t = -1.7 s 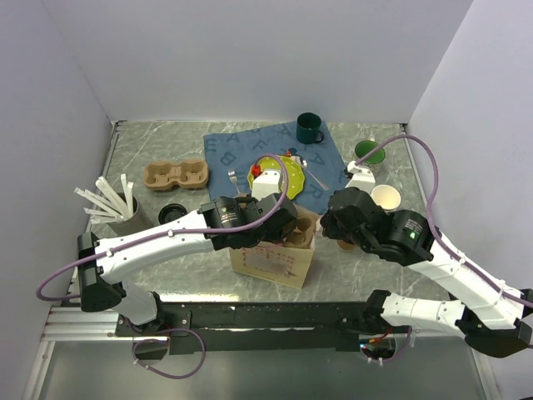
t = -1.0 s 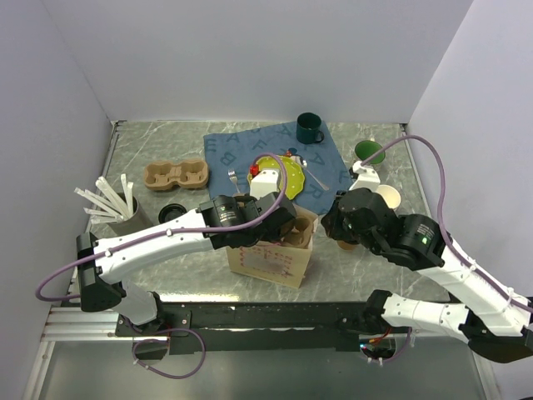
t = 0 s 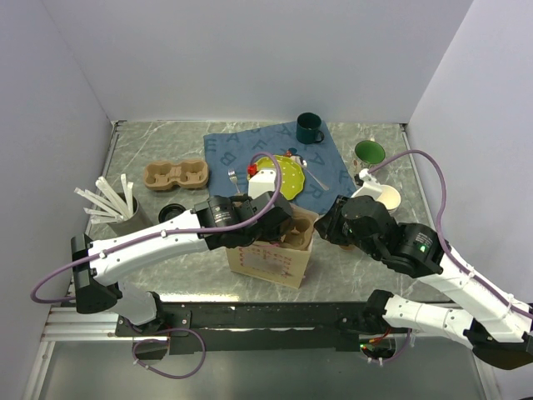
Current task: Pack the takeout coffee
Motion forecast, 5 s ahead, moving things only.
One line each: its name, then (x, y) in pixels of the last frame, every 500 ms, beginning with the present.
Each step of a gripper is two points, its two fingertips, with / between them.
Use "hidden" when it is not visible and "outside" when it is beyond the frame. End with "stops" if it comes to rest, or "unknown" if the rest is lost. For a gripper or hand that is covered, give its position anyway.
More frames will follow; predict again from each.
brown pulp cup carrier: (277, 227) (277, 227) (277, 227) (277, 227) (276, 228) (274, 231) (275, 234) (275, 239) (273, 243) (271, 247) (270, 251)
robot's left gripper: (264, 226)/(277, 228) (264, 226)/(277, 227) (265, 226)/(278, 227) (265, 226)/(278, 227) (265, 226)/(278, 227) (261, 228)/(274, 229) (267, 229)/(280, 230) (265, 228)/(284, 231) (257, 230)/(289, 237) (255, 231)/(287, 240) (257, 244)/(286, 254)
robot's right gripper: (316, 223)/(321, 224) (316, 222)/(321, 224) (315, 219)/(321, 220) (316, 219)/(320, 220) (320, 219)/(320, 219) (324, 219)/(324, 219) (320, 219)/(320, 219) (317, 219)/(320, 220) (314, 218)/(317, 218) (314, 215)/(314, 215) (310, 206)/(310, 206)

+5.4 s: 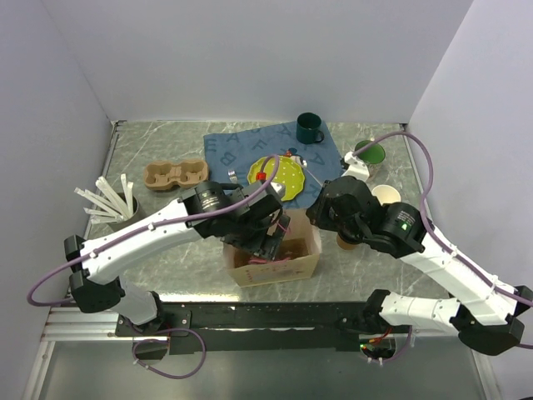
paper bag with pink handles: (272, 248) (274, 248) (275, 247) (274, 247) (271, 244) (268, 266) (268, 257) (272, 230) (276, 227) stops
brown pulp cup carrier: (272, 253) (272, 252) (272, 252) (272, 252) (270, 252) hidden (272, 246) (276, 238) hidden hidden hidden
robot's left gripper: (244, 246)/(274, 258) (248, 240)/(278, 253) (245, 235)/(276, 248) (245, 230)/(275, 242) (237, 238)/(266, 253) (247, 209)/(279, 218) (226, 200)/(260, 202) (200, 206)/(232, 203) (213, 184)/(239, 184) (241, 178)/(253, 181) (243, 191)/(243, 191)
robot's right gripper: (309, 211)/(313, 212) (302, 213)/(313, 205) (287, 231)/(293, 217) (287, 216)/(287, 216) (296, 204)/(296, 204) (293, 206)/(293, 206) (291, 202)/(291, 202) (288, 198)/(288, 198) (285, 204)/(295, 191) (303, 213)/(323, 193) (342, 203)/(367, 197)

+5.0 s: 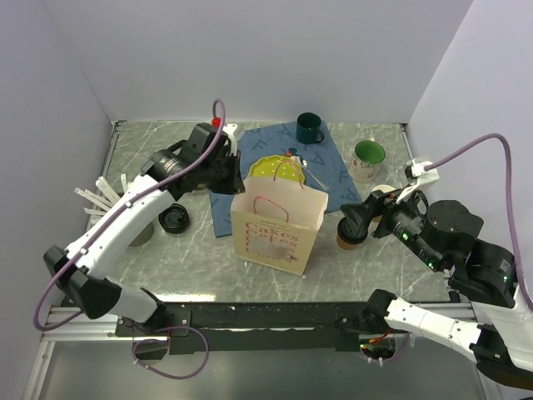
robot's left gripper: (244, 190)/(244, 190) (225, 205)/(240, 205) (214, 204)/(239, 205) (216, 201)/(241, 204) (214, 200)/(240, 204) (206, 198)/(233, 201) (205, 197)/(232, 201) (206, 196)/(234, 200) (207, 195)/(235, 199) (206, 195)/(234, 198) (214, 190)/(232, 193)
robot's right gripper: (340, 203)/(365, 196) (345, 212)/(373, 212) (344, 205)/(373, 212) (340, 219)/(368, 225) (336, 220)/(363, 226) (337, 222)/(365, 227) (338, 223)/(367, 227) (341, 222)/(370, 227) (340, 225)/(364, 230) (342, 226)/(365, 231) (347, 214)/(371, 218)

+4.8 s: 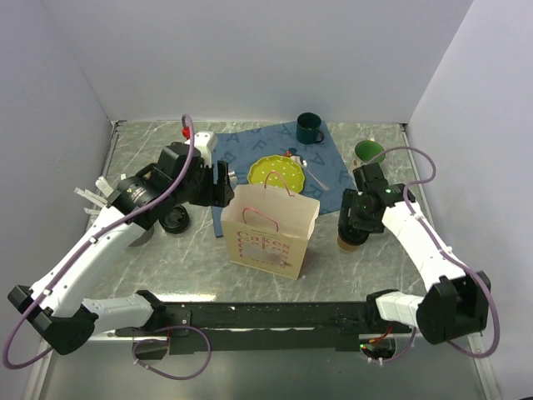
paper bag with pink handles: (270, 231) (270, 231) (271, 235) (274, 242) (277, 242) (281, 235) (283, 238) (279, 236) (275, 239) (277, 254) (276, 257)
brown coffee cup with black lid: (352, 235) (355, 218) (346, 219) (337, 220) (334, 216) (334, 216) (325, 233) (315, 234) hidden hidden hidden
robot's left gripper: (209, 191)/(232, 194) (223, 190)/(233, 191) (244, 210)/(244, 210) (230, 214)/(244, 215) (243, 213)/(243, 213) (254, 189)/(254, 189) (246, 207)/(246, 207) (245, 208)/(245, 208) (231, 213)/(246, 216) (226, 237)/(241, 241) (235, 245)/(236, 245)
robot's right gripper: (344, 227)/(367, 231) (350, 211)/(375, 214) (346, 212)/(368, 204) (341, 224)/(359, 212) (342, 219)/(361, 206) (338, 217)/(356, 202) (328, 239)/(346, 220) (315, 247)/(329, 220) (300, 265)/(308, 236) (294, 276)/(301, 247) (292, 281)/(298, 253)

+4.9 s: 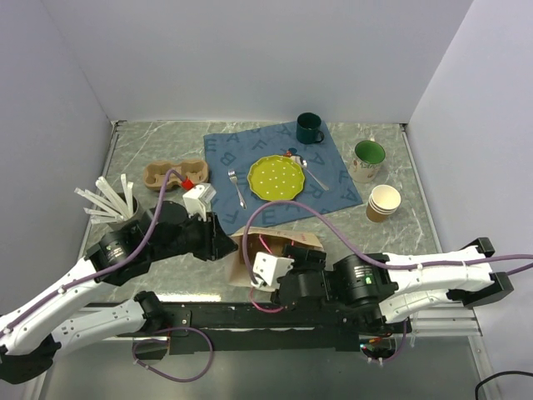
robot's left gripper: (232, 244)/(237, 245) (238, 238)/(245, 241) (223, 240)/(237, 246) (238, 243)/(238, 243) (243, 250)/(243, 250) (236, 253)/(243, 257) (237, 258)/(237, 258) (238, 259)/(238, 259) stops
robot's right gripper: (292, 282)/(299, 254) (286, 275)/(293, 249) (283, 276)/(291, 250) (293, 273)/(301, 248) (302, 269)/(309, 245) (298, 275)/(302, 250) (295, 266)/(302, 243) (296, 260)/(301, 236) (300, 258)/(305, 235) stops

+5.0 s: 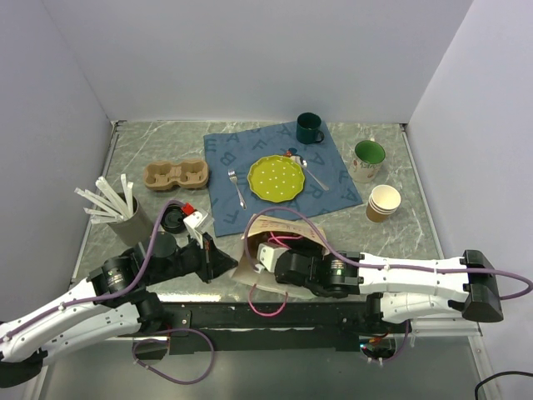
robot's right gripper: (301, 261)/(306, 238) (289, 260)/(295, 235) (283, 261)/(289, 237) (284, 255)/(291, 233) (291, 256)/(299, 234) (293, 262)/(300, 237) (297, 262)/(303, 238) (294, 256)/(300, 234) (299, 257)/(307, 234) stops

